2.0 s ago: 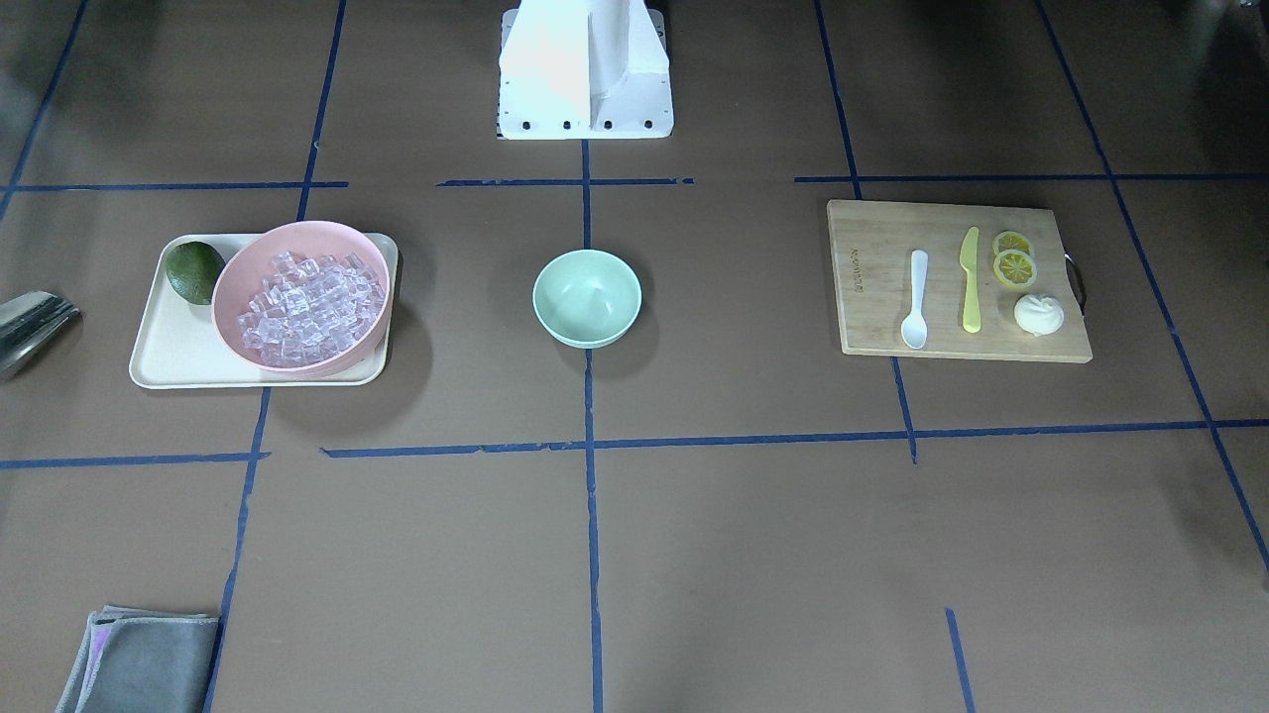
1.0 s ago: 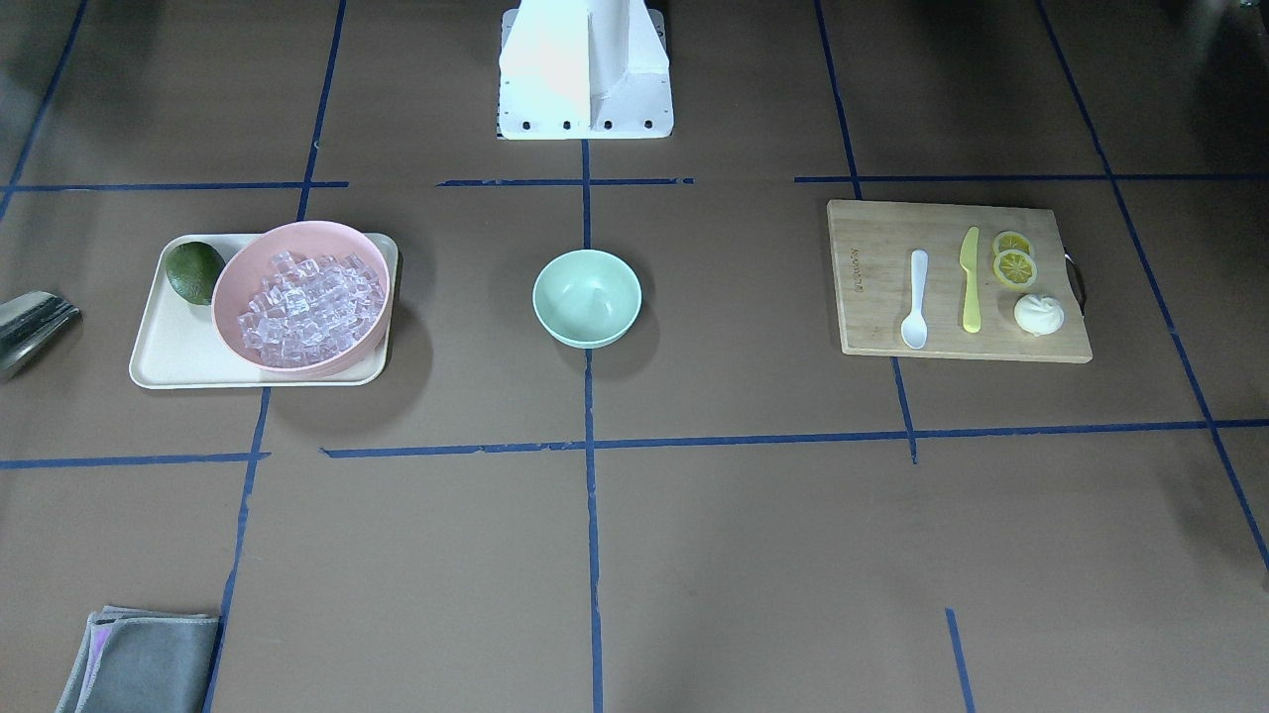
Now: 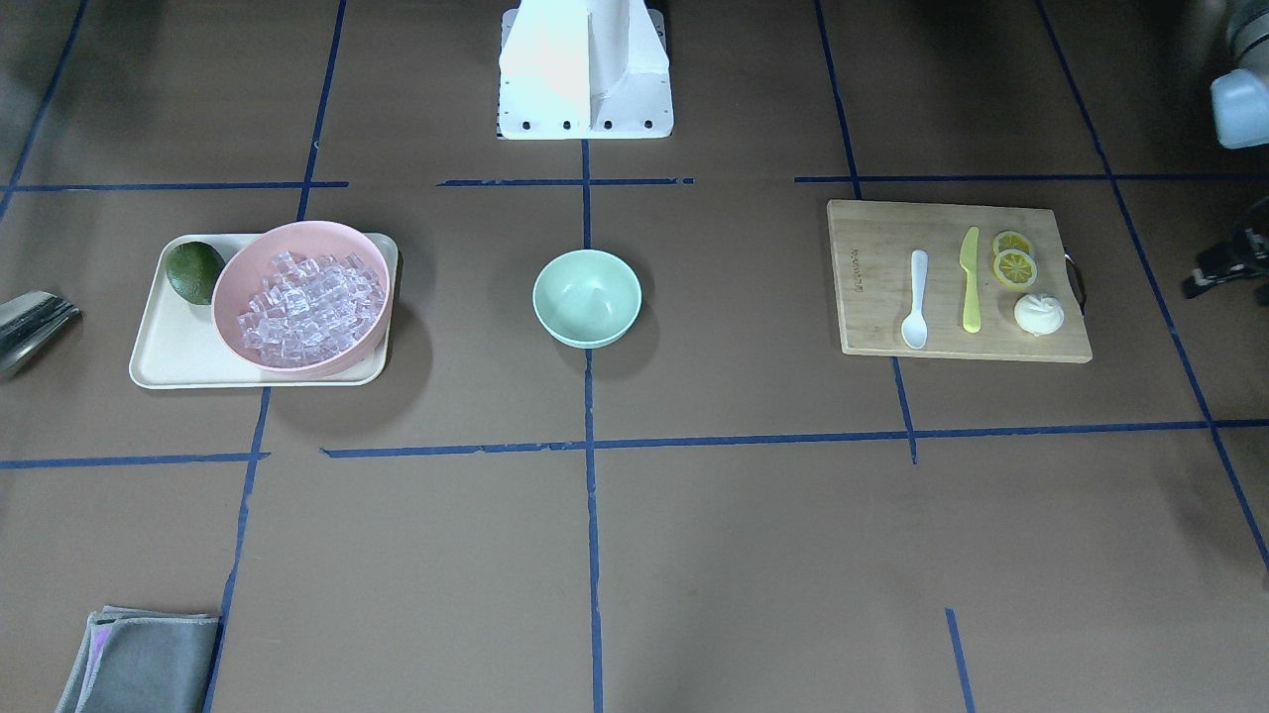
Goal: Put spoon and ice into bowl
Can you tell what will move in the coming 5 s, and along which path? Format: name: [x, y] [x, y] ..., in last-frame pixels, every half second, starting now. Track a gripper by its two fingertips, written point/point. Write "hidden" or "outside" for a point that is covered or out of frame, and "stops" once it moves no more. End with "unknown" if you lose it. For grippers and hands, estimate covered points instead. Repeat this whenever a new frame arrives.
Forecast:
white plastic spoon: [916, 301] [916, 301] [916, 301] [916, 301] [916, 301] [918, 303] [904, 303] [784, 285] [718, 278] [652, 271] [616, 270]
robot's left gripper: [1194, 314]/[1127, 301] [1018, 337]/[956, 316] [961, 325]/[903, 301] [954, 320]/[902, 298] [946, 319]/[900, 301] [925, 315]/[915, 311] [917, 314]/[907, 310] [791, 290]/[782, 286] [642, 246]/[632, 242] [615, 263]/[605, 259] [626, 274]/[585, 260]

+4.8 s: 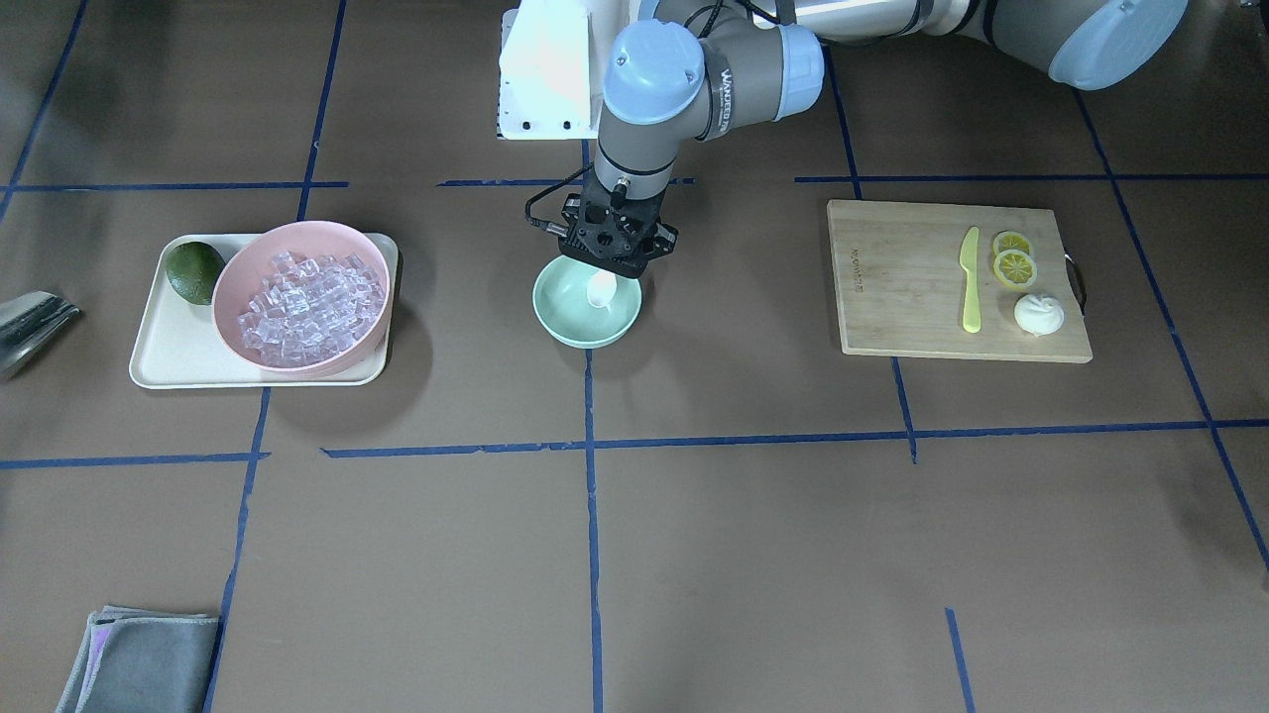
white plastic spoon: [619, 267] [612, 272] [606, 276] [604, 282] stops
clear ice cube: [315, 291] [315, 291] [315, 291] [315, 291] [315, 291] [315, 291] [315, 291] [315, 291] [316, 290] [319, 287] [398, 276]
robot's left gripper: [615, 271]/[602, 266] [641, 283]/[583, 263] [666, 301]/[604, 282] [694, 304]/[630, 286] [787, 319]/[722, 302] [810, 329]/[746, 313] [812, 333]/[747, 317] [810, 331]/[744, 315] [808, 327]/[741, 310] stops
robot's right gripper: outside outside [72, 307]/[5, 325] [104, 318]/[39, 334] [247, 315]/[182, 323] [345, 279]/[282, 287] [334, 279]/[268, 295] [326, 288]/[262, 303] [329, 289]/[272, 303] [319, 295]/[299, 300] [407, 276]/[387, 281]

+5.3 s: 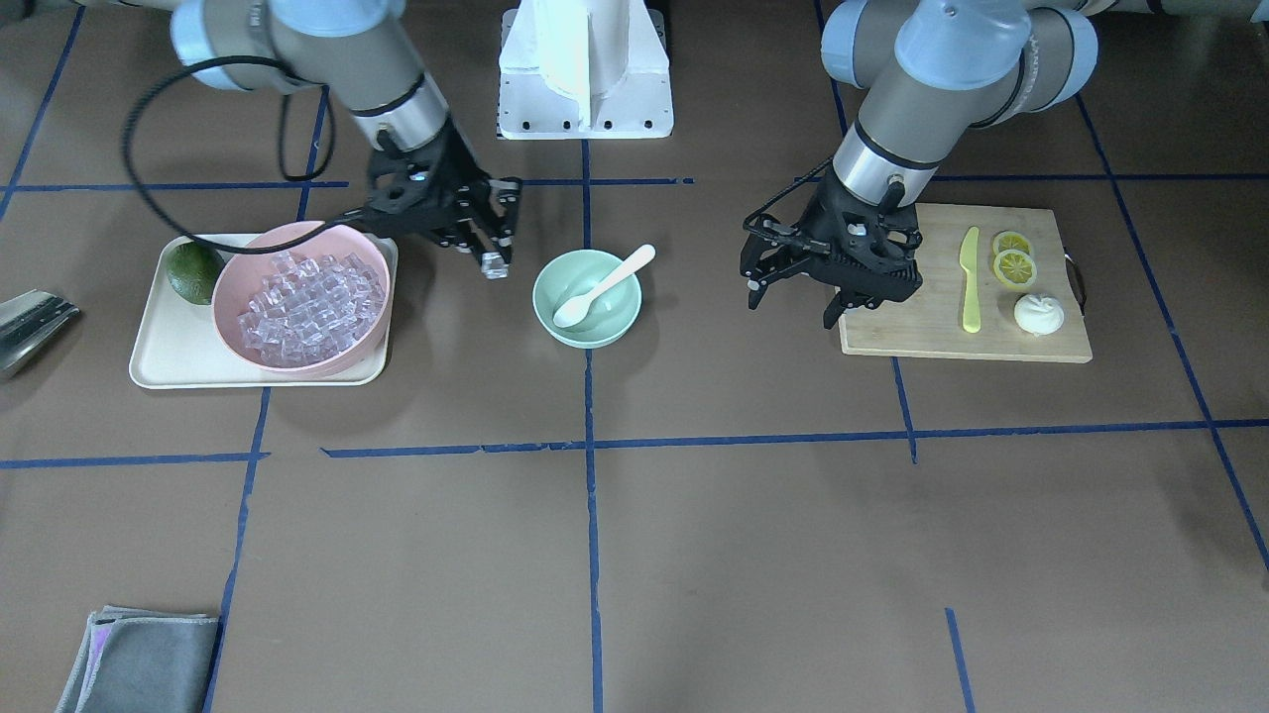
clear ice cube: [494, 265] [537, 296] [579, 325] stops
robot's left gripper: [822, 325]/[753, 307] [833, 327]/[762, 309] [835, 329]/[763, 310] [852, 333]/[781, 317] [978, 348]/[907, 328] [1226, 378]/[1150, 353] outside/[1260, 342] outside/[1253, 329] outside/[1253, 321] outside/[1251, 310] outside/[1250, 309]
robot's right gripper: [515, 265]/[496, 268] [606, 279]/[587, 281] [604, 278]/[552, 283] [456, 286]/[383, 291] [148, 321]/[66, 333] outside outside outside outside outside outside

